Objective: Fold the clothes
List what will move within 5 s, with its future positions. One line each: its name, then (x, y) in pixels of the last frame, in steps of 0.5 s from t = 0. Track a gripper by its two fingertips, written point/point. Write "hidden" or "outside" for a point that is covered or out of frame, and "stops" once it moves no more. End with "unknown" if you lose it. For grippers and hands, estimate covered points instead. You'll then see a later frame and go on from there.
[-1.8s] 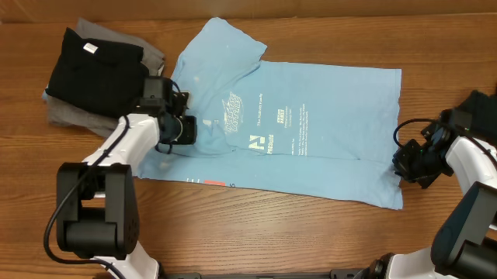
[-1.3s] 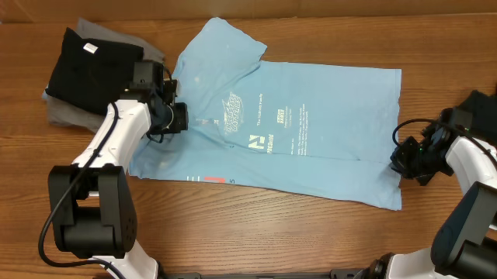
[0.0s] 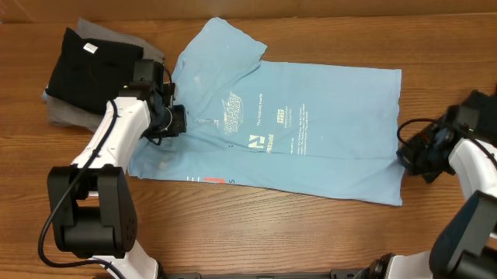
light blue t-shirt: (275, 122) (274, 121) (273, 121) (273, 121) (273, 121) (273, 121) (282, 126) (291, 132) (289, 135) (282, 140) (275, 144)
robot's left gripper: (177, 130)/(177, 130) (170, 124)/(171, 124) (164, 131)/(177, 129) (168, 59)/(195, 60) (153, 115)/(174, 114) (133, 142)/(157, 137) (144, 160)/(167, 154) (152, 171)/(179, 165) (164, 194)/(164, 194) (133, 202)/(161, 192) (156, 110)/(184, 106)
robot's right gripper: (401, 161)/(401, 161) (399, 152)/(401, 154) (394, 138)/(402, 146) (426, 63)/(438, 74) (391, 129)/(404, 146) (391, 176)/(404, 196) (390, 192)/(390, 193) (418, 190)/(429, 207) (434, 161)/(445, 181) (437, 112)/(450, 133) (409, 80)/(426, 91)

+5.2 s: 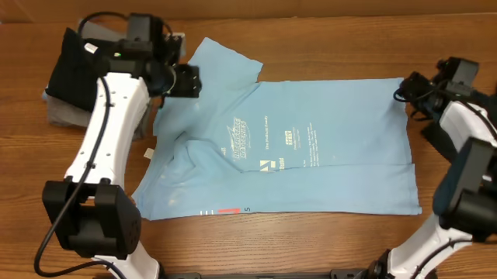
light blue t-shirt: (273, 146) (273, 146) (273, 146) (273, 146) (273, 146) (273, 146) (276, 151) (278, 165) (277, 172) (276, 177) (275, 177)
robot's left gripper: (175, 82)/(201, 83) (178, 60)/(203, 61) (187, 65)/(210, 67) (191, 70)/(214, 70) (196, 68)/(213, 68) (207, 76)/(207, 76) (183, 86)/(183, 86) (172, 132)/(172, 132) (168, 170)/(169, 170) (162, 172)/(174, 173) (170, 156)/(182, 156)
robot's right gripper: (399, 85)/(418, 98) (393, 81)/(406, 91) (389, 91)/(389, 91) (397, 89)/(397, 89) (392, 102)/(392, 103) (396, 98)/(396, 98) (406, 106)/(406, 106) (415, 148)/(415, 148) (424, 161)/(425, 161) (417, 149)/(442, 173) (407, 163)/(427, 191)

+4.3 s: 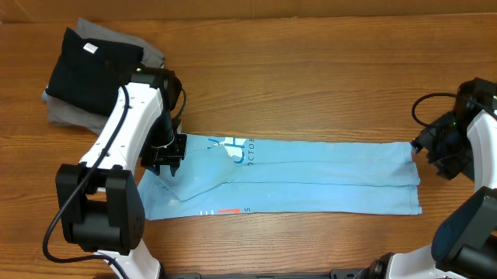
robot's left gripper: (160, 175)/(173, 175) (168, 166)/(179, 166) (163, 138)/(181, 138) (160, 139)/(177, 139) (158, 137)/(175, 137) (158, 136)/(176, 137) stops
robot's right gripper: (416, 154)/(437, 173) (419, 155)/(440, 183) (402, 168)/(413, 184) (407, 168)/(407, 168) (420, 136)/(421, 137) (347, 151)/(348, 151) (351, 158)/(351, 158) (403, 144)/(404, 144) (348, 134)/(367, 143) (392, 139)/(395, 142) (327, 177)/(327, 177)

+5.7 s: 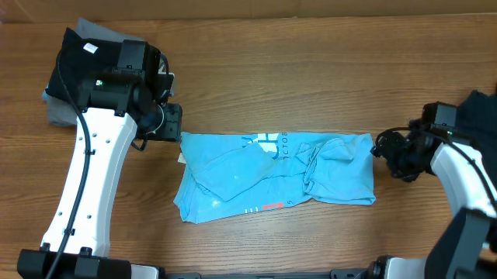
light blue t-shirt: (271, 173) (295, 166) (318, 159) (311, 164) (303, 168) (303, 168) (303, 168) (303, 168) (302, 168) stops
robot's left gripper: (157, 132)/(178, 133) (157, 130)/(178, 131) (157, 130)/(178, 131) (157, 129)/(178, 130) (157, 130)/(179, 131) (162, 131)/(186, 131) (163, 135)/(187, 135) (163, 130)/(189, 131) stops
robot's right gripper: (370, 152)/(388, 167) (362, 163)/(363, 164) (405, 129)/(406, 129) (358, 137)/(359, 137) (329, 152)/(341, 155) (334, 138)/(334, 138) (310, 130)/(322, 134) (304, 140)/(322, 140) (321, 135)/(321, 135) (313, 124)/(326, 124) (317, 168)/(336, 167)

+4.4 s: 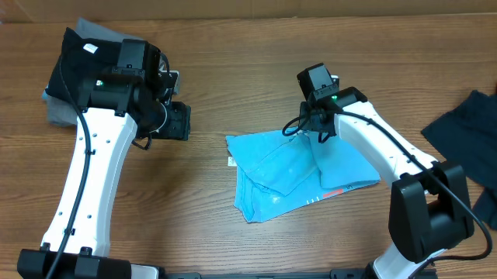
light blue t-shirt: (300, 166) (300, 166) (298, 165) (299, 166) (300, 166) (299, 165) (298, 165) (304, 166) (220, 167) (231, 163) (241, 158)
robot's left gripper: (162, 130)/(189, 131) (162, 130)/(189, 131) (162, 128)/(190, 129) (161, 127)/(191, 128) (175, 139)/(202, 139) (216, 160)/(240, 159) (230, 175)/(254, 166) (259, 186)/(259, 186) (179, 156)/(180, 156) (255, 152)/(264, 152) (216, 166)/(238, 167)
robot's right gripper: (310, 121)/(325, 122) (319, 159)/(337, 159) (331, 176)/(337, 175) (322, 170)/(341, 170) (313, 144)/(313, 144) (300, 134)/(304, 135) (305, 109)/(317, 111) (309, 108)/(322, 110) (323, 107)/(336, 110) (332, 106)/(348, 110) (331, 106)/(350, 111)

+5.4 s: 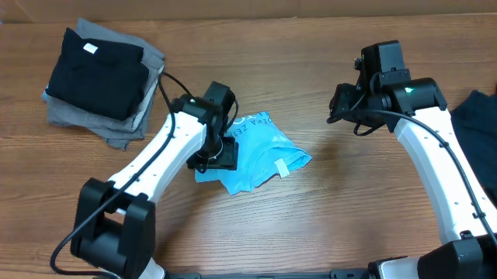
light blue t-shirt: (250, 154) (250, 155) (233, 137) (230, 141) (227, 145) (224, 144) (220, 141) (217, 142) (210, 143) (201, 143) (201, 143)
robot's left gripper: (207, 167)/(231, 167) (227, 175)/(228, 175) (203, 134)/(206, 133) (188, 139)/(206, 137) (189, 138)/(206, 137) (198, 129)/(198, 129) (172, 123)/(187, 123) (173, 134)/(187, 134) (159, 136)/(159, 136) (146, 157)/(163, 155) (166, 143)/(167, 143)
robot's right gripper: (331, 108)/(350, 112) (331, 108)/(350, 113) (332, 109)/(352, 113) (333, 109)/(353, 114) (333, 110)/(353, 115) (333, 111)/(353, 116) (333, 111)/(353, 116) (333, 112)/(353, 117) (333, 114)/(354, 119) (329, 110)/(350, 116) (254, 141)/(272, 140)

